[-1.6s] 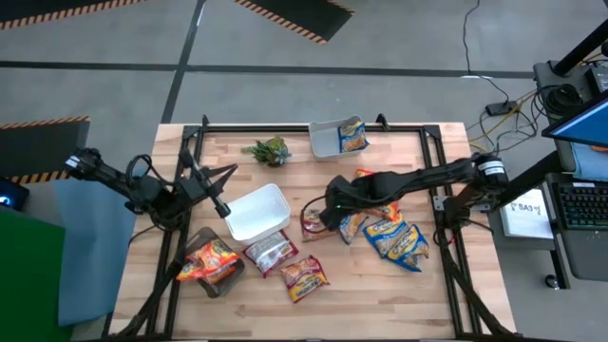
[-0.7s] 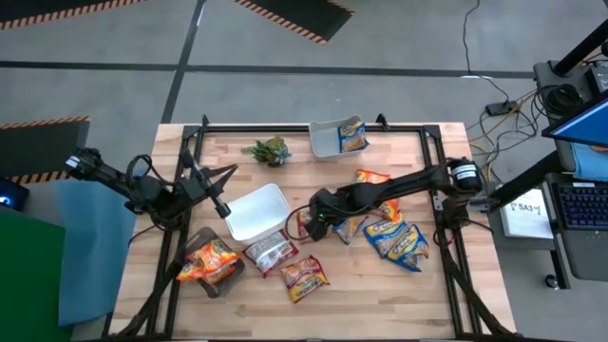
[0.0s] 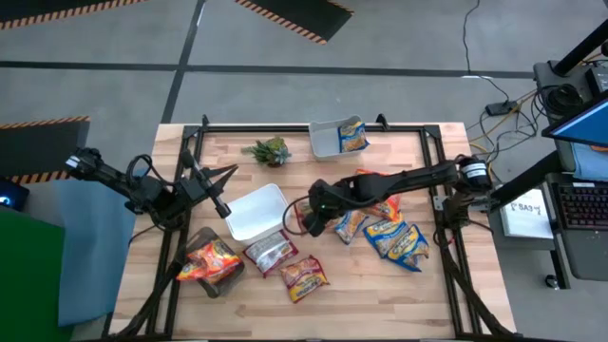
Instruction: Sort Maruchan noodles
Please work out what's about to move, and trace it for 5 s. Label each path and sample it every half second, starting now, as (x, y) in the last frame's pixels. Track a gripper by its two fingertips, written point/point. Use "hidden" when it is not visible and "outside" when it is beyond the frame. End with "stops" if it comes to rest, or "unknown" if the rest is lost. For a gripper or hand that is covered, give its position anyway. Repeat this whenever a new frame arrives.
dark red noodle packet: (314, 218) (296, 196) (284, 185) (283, 191) (283, 195) (281, 197) (279, 200) (277, 203) (274, 201) (270, 196) (270, 197)
white plastic tray: (257, 213) (257, 213) (257, 214) (257, 215) (257, 215) (257, 214) (257, 214) (257, 213) (254, 208) (251, 201) (251, 201)
robot's right gripper: (313, 214)/(313, 214) (303, 189)/(303, 189) (283, 183)/(283, 183) (282, 194)/(282, 194) (279, 197)/(282, 192) (280, 203)/(282, 197) (287, 199)/(291, 190) (282, 238)/(283, 233) (267, 219)/(267, 219) (271, 238)/(271, 236) (268, 261)/(268, 247)

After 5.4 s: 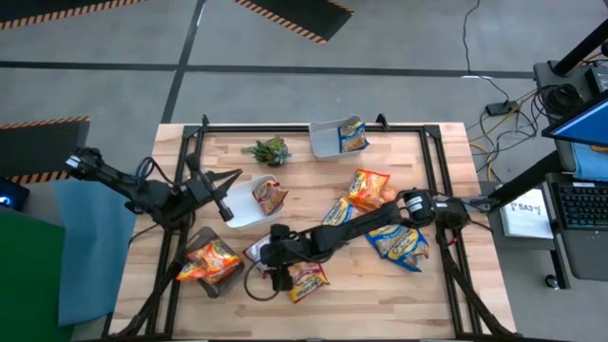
dark red and white noodle packet: (271, 253) (270, 252) (267, 251) (269, 247) (269, 231) (270, 216) (267, 203) (253, 202) (249, 199) stops
robot's right gripper: (264, 271)/(263, 254) (261, 271)/(260, 256) (262, 268)/(261, 255) (268, 256)/(268, 253) (273, 252)/(273, 252) (272, 230)/(271, 230) (267, 201)/(267, 201) (253, 194)/(253, 193) (243, 192)/(243, 192) (245, 190)/(248, 186) (249, 187)/(254, 179)

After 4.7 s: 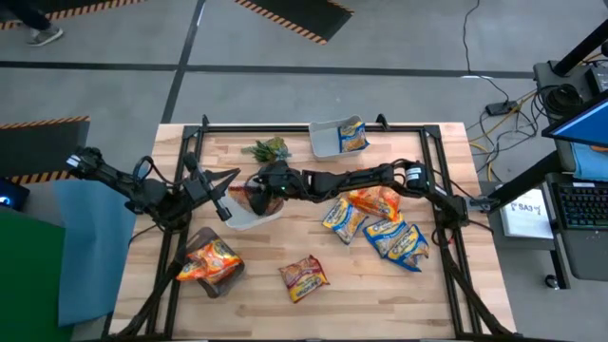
blue noodle packet: (346, 220) (346, 220) (346, 220) (346, 220) (342, 220) (338, 220) (333, 219) (330, 172) (332, 139) stops
robot's right gripper: (247, 187)/(252, 180) (259, 194)/(263, 185) (301, 219)/(303, 210) (351, 214)/(359, 205) (341, 221)/(347, 211) (334, 220)/(337, 215) (332, 213)/(332, 212) (339, 160)/(340, 159) (338, 129)/(340, 129) stops

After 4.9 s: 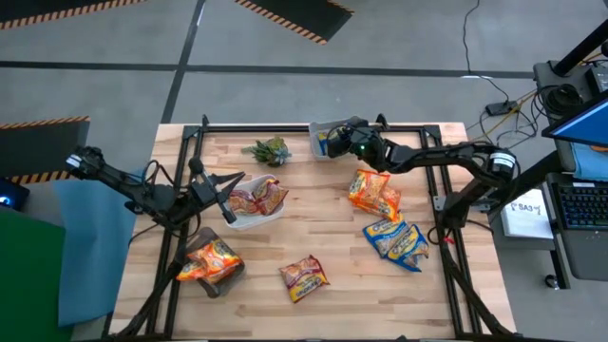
robot's left gripper: (244, 173)/(244, 173) (244, 173)/(244, 173) (244, 173)/(244, 173) (244, 173)/(244, 173) (244, 173)/(244, 173) (245, 174)/(245, 174) (259, 194)/(259, 194) (261, 237)/(261, 237) (257, 228)/(257, 228) (252, 213)/(252, 213) (245, 188)/(245, 188)
robot's right gripper: (337, 129)/(340, 128) (335, 128)/(335, 128) (339, 129)/(339, 129) (337, 138)/(337, 138) (332, 134)/(332, 134) (330, 164)/(330, 164) (328, 201)/(328, 201) (334, 193)/(334, 193) (334, 192)/(334, 192) (333, 194)/(333, 194) (348, 200)/(348, 200)

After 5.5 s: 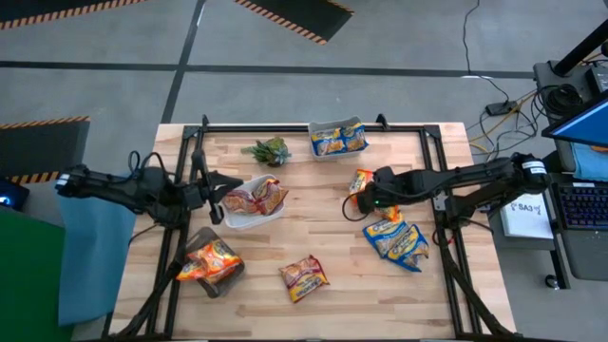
orange noodle packet: (369, 187) (368, 187) (362, 186) (350, 185) (340, 186) (334, 186) (333, 185) (321, 187) (295, 199) (269, 211) (249, 224)
orange noodle packet: (381, 202) (381, 202) (380, 202) (378, 201) (371, 196) (366, 194) stops
robot's left gripper: (243, 181)/(243, 181) (250, 183)/(250, 183) (253, 179)/(253, 179) (257, 180)/(257, 180) (258, 179)/(258, 179) (258, 179)/(258, 179) (258, 179)/(258, 179) (255, 178)/(255, 178) (248, 201)/(248, 201) (246, 209)/(246, 209) (237, 202)/(237, 202)
robot's right gripper: (373, 196)/(374, 196) (374, 185)/(387, 182) (363, 184)/(380, 182) (353, 176)/(366, 175) (338, 180)/(352, 177) (327, 182)/(339, 177) (332, 179)/(332, 179) (328, 176)/(328, 176) (319, 183)/(319, 183) (273, 200)/(273, 200) (244, 216)/(244, 215)

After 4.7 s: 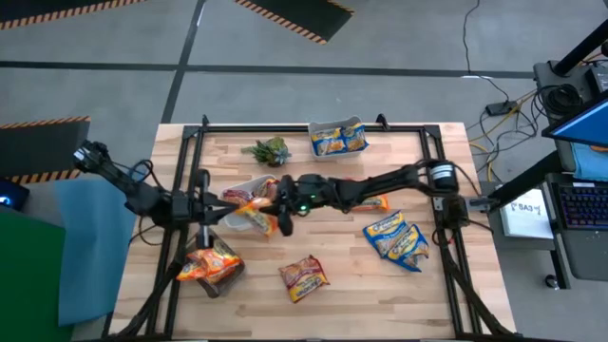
orange noodle packet: (258, 216) (242, 229) (226, 242) (213, 253) (213, 255) (216, 255) (217, 256) (218, 257) (221, 258) stops
robot's right gripper: (259, 207)/(259, 207) (238, 222)/(238, 221) (229, 244)/(229, 243) (214, 254)/(214, 253) (216, 261)/(215, 257) (217, 257)/(215, 244) (221, 247)/(219, 236) (226, 254)/(226, 253) (229, 251)/(229, 251) (269, 254)/(269, 254) (302, 279)/(302, 279)

